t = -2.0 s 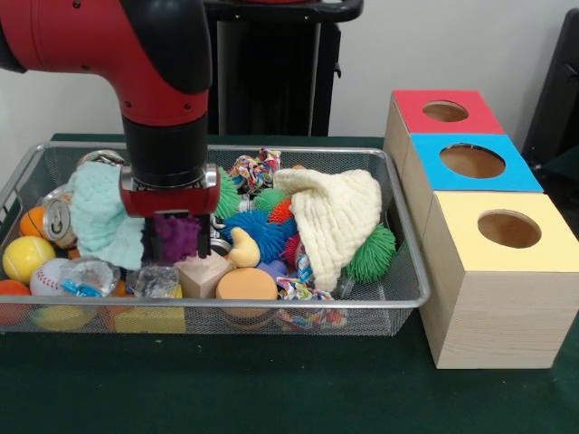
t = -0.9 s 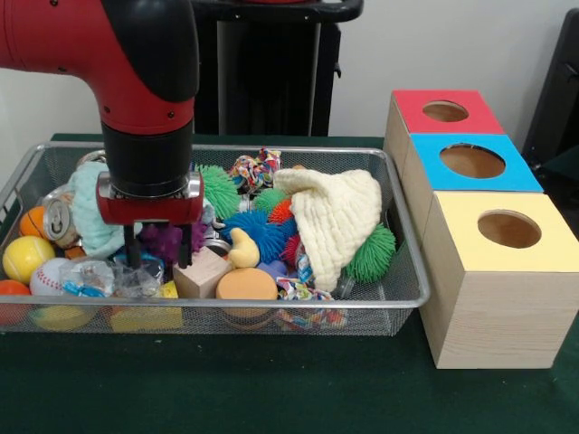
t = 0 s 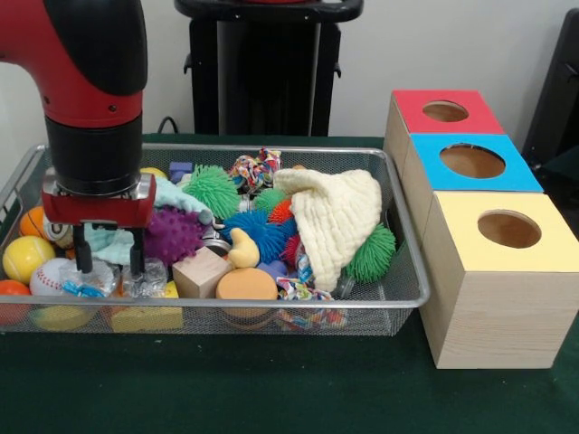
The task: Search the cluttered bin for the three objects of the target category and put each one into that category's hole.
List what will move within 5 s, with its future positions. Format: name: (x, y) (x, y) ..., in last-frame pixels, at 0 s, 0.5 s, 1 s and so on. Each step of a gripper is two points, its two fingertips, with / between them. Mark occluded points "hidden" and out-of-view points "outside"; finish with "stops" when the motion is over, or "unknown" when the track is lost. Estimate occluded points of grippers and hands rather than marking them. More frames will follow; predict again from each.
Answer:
gripper: (125, 273)/(86, 272) (121, 272)/(83, 272) (125, 271)/(86, 270) (143, 269)/(104, 270) (146, 266)/(107, 266) (157, 259)/(120, 260) (162, 259)/(125, 261) (164, 259)/(128, 261) (170, 264)/(134, 266) stops

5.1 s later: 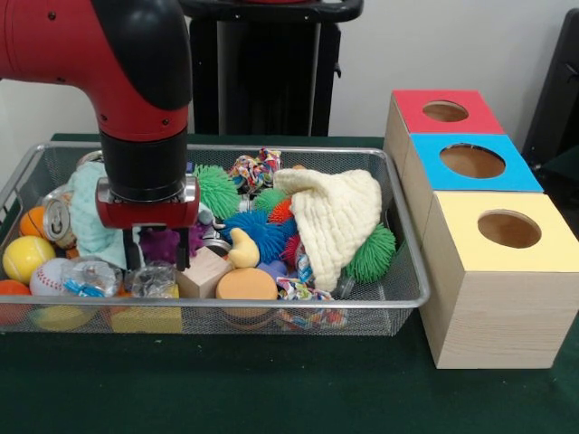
crushed clear plastic bottle: (153, 281) (151, 280) (148, 279) (147, 279) (147, 279) (145, 279) stops
gripper: (170, 269)/(134, 271) (167, 274)/(131, 276) (163, 277)/(127, 278) (161, 278)/(125, 279) (160, 279)/(124, 280) (159, 280)/(123, 281) (155, 284)/(119, 285) stops

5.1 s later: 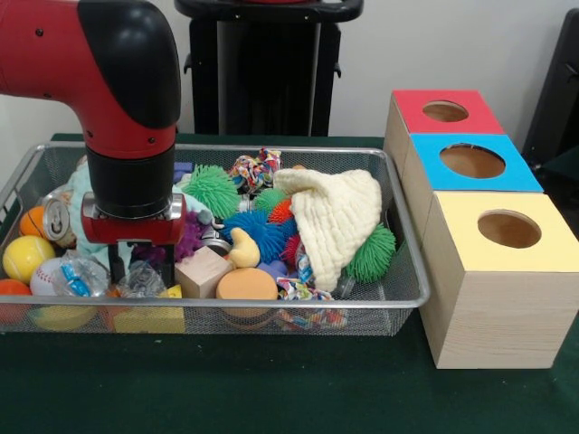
crushed clear plastic bottle: (141, 280) (140, 281) (137, 283) (137, 283) (136, 283) (134, 281) (132, 269) (134, 246) (142, 212) (159, 193) (190, 172)
mint green cloth: (127, 216) (127, 217) (128, 219) (128, 219) (128, 219) (128, 218) (127, 213) (125, 206) (127, 197) (130, 189) (136, 180)
purple spiky ball: (166, 239) (168, 237) (170, 235) (170, 235) (170, 235) (172, 234) (177, 229) (180, 225) (174, 242) stops
gripper: (155, 285)/(118, 286) (148, 285)/(121, 285) (127, 286)/(124, 286) (126, 286)/(124, 286) (126, 285)/(124, 285) (124, 281)/(122, 281) (121, 265)/(119, 265) (119, 236)/(119, 236) (121, 201)/(121, 201) (138, 181)/(138, 181) (170, 158)/(170, 158)

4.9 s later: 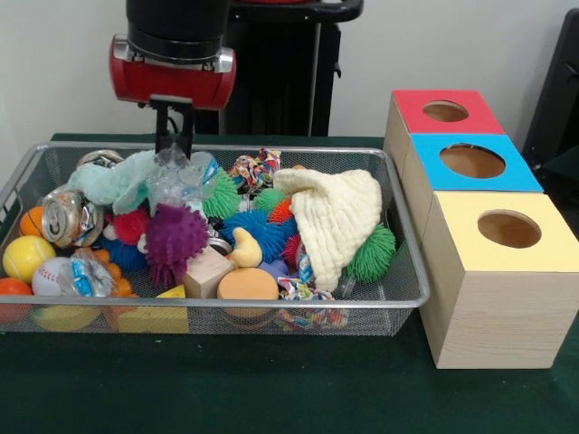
crushed clear plastic bottle: (180, 180) (231, 139) (265, 122) (285, 118) (315, 116) (341, 113) (350, 106) (351, 103) (359, 103) (373, 103) (392, 105)
mint green cloth: (133, 183) (147, 170) (167, 164) (188, 165) (209, 167) (228, 166) (233, 165) (233, 164) (239, 165) (250, 167) (261, 170)
purple spiky ball: (175, 240) (175, 238) (171, 239) (152, 246) (147, 256) stops
gripper: (163, 164)/(163, 164) (213, 128)/(213, 128) (252, 107)/(252, 107) (273, 107)/(273, 107) (301, 108)/(301, 108) (328, 103)/(328, 103) (340, 97)/(340, 97) (337, 94)/(337, 94) (347, 93)/(347, 93) (362, 92)/(362, 92) (378, 94)/(378, 94)

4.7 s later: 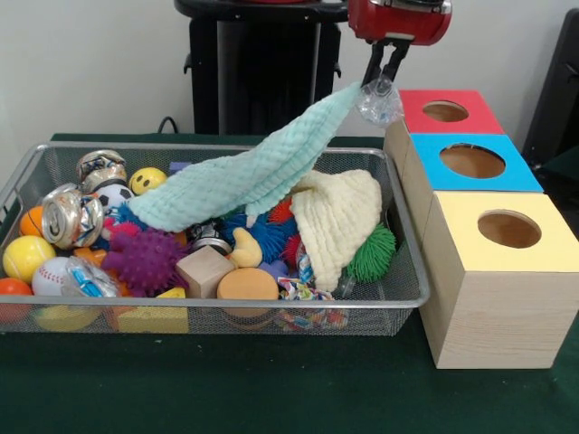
crushed clear plastic bottle: (380, 102) (400, 107) (418, 111) (443, 116) (454, 122) (460, 127) (461, 128) (463, 132) (467, 139) (472, 149) (478, 153)
mint green cloth: (255, 168) (265, 170) (276, 171) (290, 172) (297, 174) (303, 175) (304, 175) (305, 177) (308, 179) (310, 181) (313, 182)
gripper: (367, 92)/(367, 92) (385, 95)/(385, 95) (405, 100)/(405, 100) (430, 106)/(430, 106) (448, 111)/(448, 111) (448, 116)/(448, 116) (449, 116)/(449, 116) (450, 116)/(450, 116) (453, 126)/(453, 126) (460, 136)/(460, 136) (466, 141)/(466, 141)

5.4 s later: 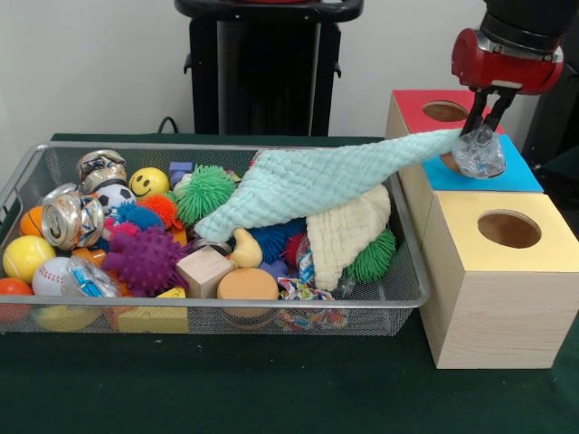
mint green cloth: (314, 182) (305, 196) stops
gripper: (467, 141)/(467, 141) (483, 141)/(452, 138) (484, 139)/(452, 136) (485, 137)/(452, 133) (447, 145)/(410, 141) (395, 160)/(358, 155) (403, 161)/(367, 157) (395, 170)/(359, 166) (328, 174)/(292, 169) (284, 174)/(248, 168) (270, 182)/(233, 177)

